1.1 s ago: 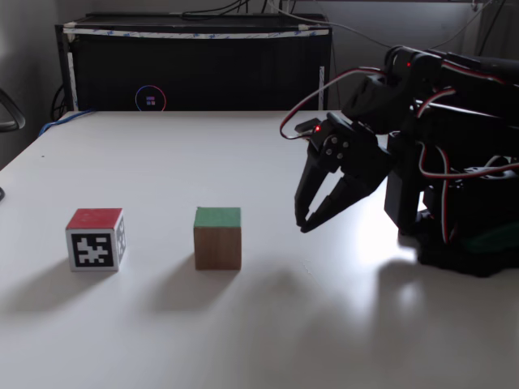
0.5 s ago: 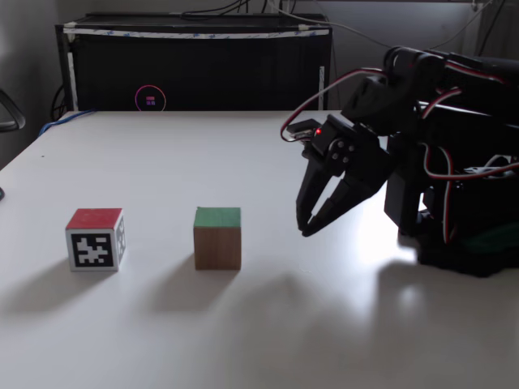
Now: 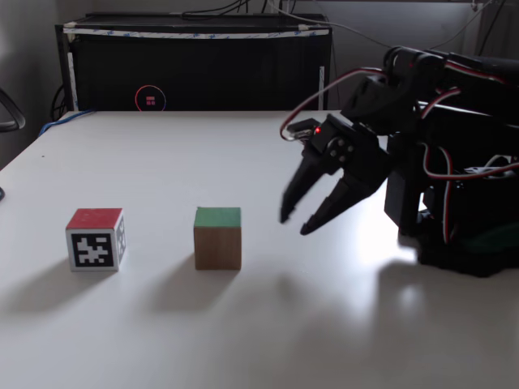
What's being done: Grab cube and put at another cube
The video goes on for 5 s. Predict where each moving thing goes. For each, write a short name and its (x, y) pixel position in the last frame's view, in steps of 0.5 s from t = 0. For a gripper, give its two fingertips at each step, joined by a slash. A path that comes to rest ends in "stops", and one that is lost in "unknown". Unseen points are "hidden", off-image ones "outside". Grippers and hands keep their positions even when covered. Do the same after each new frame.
wooden cube with green top: (217, 238) (217, 238) (217, 238) (217, 238) (217, 238) (218, 236) (196, 217) (160, 186) (123, 155) (104, 176) (97, 186)
gripper: (304, 237)/(291, 230) (293, 185)/(248, 161) (289, 191)/(217, 184) (257, 213)/(184, 208) (253, 240)/(186, 240) (243, 246)/(201, 244) (229, 214)/(187, 205) (187, 177)/(143, 165) (147, 169)/(107, 156) (131, 192)/(91, 180) (122, 201)/(82, 188)

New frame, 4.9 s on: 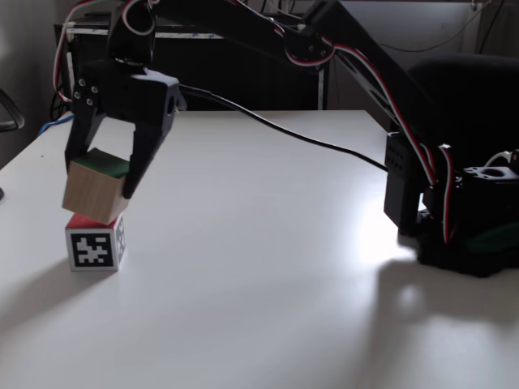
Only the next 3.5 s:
gripper: (123, 199)/(83, 186) (122, 202)/(83, 189) (120, 203)/(82, 190) (121, 202)/(73, 187) (135, 183)/(69, 163) (266, 72)/(215, 14) (280, 165)/(278, 164) (301, 223)/(301, 223)

